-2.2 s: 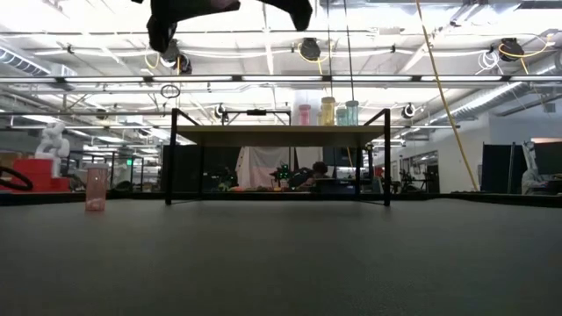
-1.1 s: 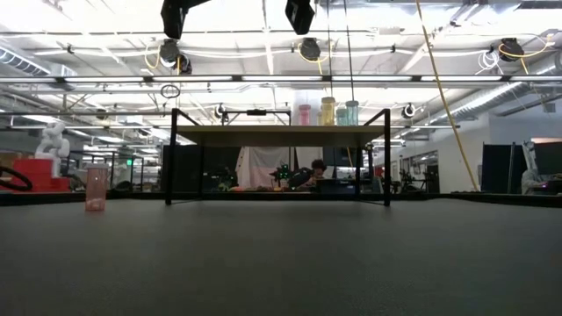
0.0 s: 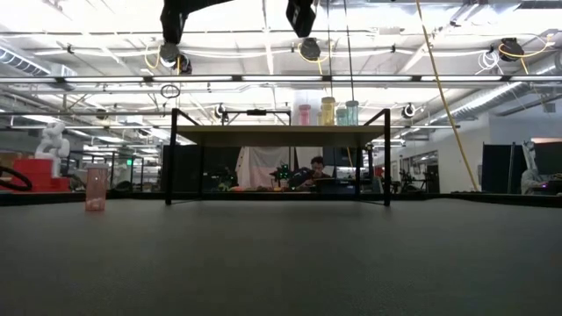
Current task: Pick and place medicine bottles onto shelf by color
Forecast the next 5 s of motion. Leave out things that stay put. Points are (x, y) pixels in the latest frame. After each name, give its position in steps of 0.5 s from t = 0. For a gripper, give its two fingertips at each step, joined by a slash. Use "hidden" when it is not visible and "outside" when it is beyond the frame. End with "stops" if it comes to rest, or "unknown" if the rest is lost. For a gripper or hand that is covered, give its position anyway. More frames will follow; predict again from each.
light pink medicine bottle: hidden (237, 1) (268, 11) (282, 52) (296, 93) (303, 110) stops
left gripper: outside (244, 16)/(233, 0) (239, 59)/(255, 14) (233, 69)/(248, 28) (227, 79)/(242, 42) (225, 83)/(240, 49) (226, 84)/(241, 50) (228, 82)/(244, 48) (230, 80)/(247, 47) (186, 93)/(203, 68) (142, 107)/(160, 90)
right gripper: outside (252, 0)/(256, 0) (269, 9)/(266, 3) (281, 48)/(281, 44) (293, 86)/(296, 85) (298, 102)/(303, 102) (299, 101)/(304, 101) (298, 99)/(305, 98) (296, 97)/(306, 96) outside outside

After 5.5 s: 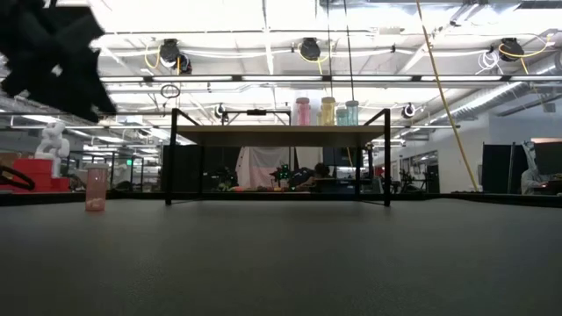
salmon red medicine bottle: (96, 188) (96, 188) (99, 188) (100, 188) (106, 181) (141, 140) (218, 61) (233, 31) stops
left gripper: (97, 120)/(117, 112) (72, 175)/(88, 172) (83, 198)/(92, 195) (99, 203)/(103, 200) (112, 194)/(115, 190) (147, 155)/(151, 152) (225, 75)/(227, 71) (241, 45)/(244, 42) stops
right gripper: outside outside outside outside outside (250, 5)/(255, 0) (237, 24)/(232, 1) (230, 17)/(233, 8) (230, 17)/(233, 8) (227, 16)/(228, 8) (225, 16)/(224, 7)

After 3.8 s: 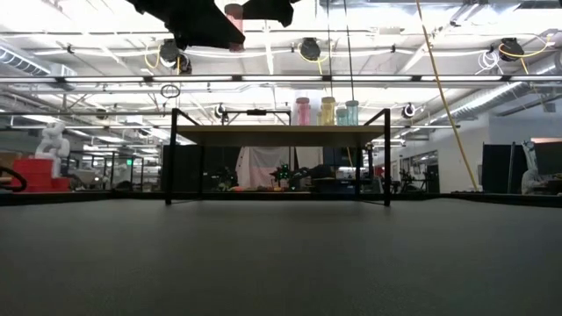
salmon red medicine bottle: (234, 28) (234, 28) (234, 28) (225, 12) hidden (235, 37) (260, 113) (284, 117) (286, 117) stops
left gripper: (242, 41)/(245, 38) (242, 42)/(245, 38) (242, 43)/(245, 39) (220, 25)/(226, 18) (194, 20)/(204, 5) (184, 31)/(198, 11) (180, 41)/(194, 22) stops
right gripper: (231, 17)/(234, 9) (228, 16)/(230, 8) (226, 16)/(226, 7) (225, 7)/(225, 3) (224, 1)/(227, 0) (241, 33)/(236, 27) (263, 109)/(256, 105) (288, 116)/(279, 115) (291, 114)/(282, 113) stops

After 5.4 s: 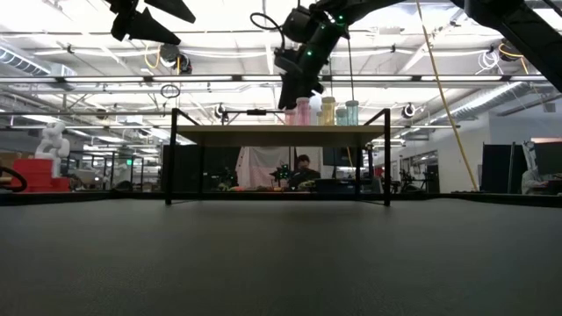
left gripper: (180, 42)/(195, 20) (188, 44)/(202, 23) (227, 38)/(234, 15) (269, 24)/(263, 0) outside outside outside outside outside outside outside
right gripper: (294, 109)/(279, 108) (288, 78)/(280, 72) (296, 24)/(291, 13) outside outside outside outside outside outside outside outside

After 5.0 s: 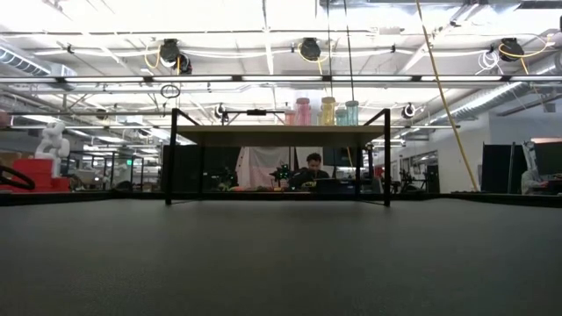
salmon red medicine bottle: hidden hidden hidden hidden hidden (449, 39) (309, 45) (286, 74) (290, 85) (290, 101) (290, 111)
left gripper: outside outside outside outside outside (171, 109)/(203, 72) (126, 106)/(141, 88) (179, 104)/(204, 94) (196, 114)/(222, 105) (200, 116)/(224, 106) (202, 117)/(225, 106)
right gripper: outside outside outside outside outside (457, 18)/(430, 25) (316, 30)/(306, 28) (291, 66)/(285, 65) (294, 78)/(289, 77) (294, 94)/(289, 93) (294, 104)/(289, 103)

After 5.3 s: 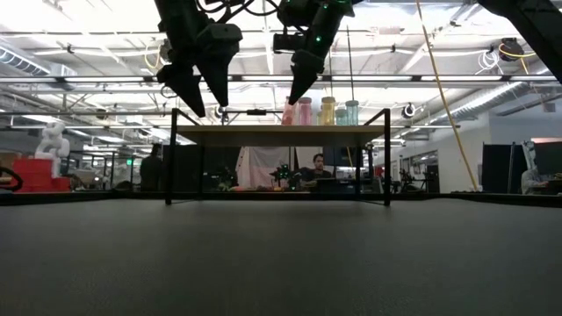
left gripper: (202, 117)/(225, 106) (202, 117)/(225, 106) (202, 117)/(225, 106) (202, 117)/(225, 106) (205, 116)/(227, 105) (210, 115)/(231, 103) (218, 92)/(234, 76) (232, 37)/(237, 13) (234, 7)/(233, 0) (253, 9)/(247, 0) (261, 16)/(254, 0)
right gripper: (294, 104)/(289, 103) (296, 104)/(291, 104) (296, 104)/(290, 104) (297, 103)/(289, 104) (296, 83)/(287, 84) (292, 51)/(284, 51) (290, 32)/(282, 32) outside outside outside outside

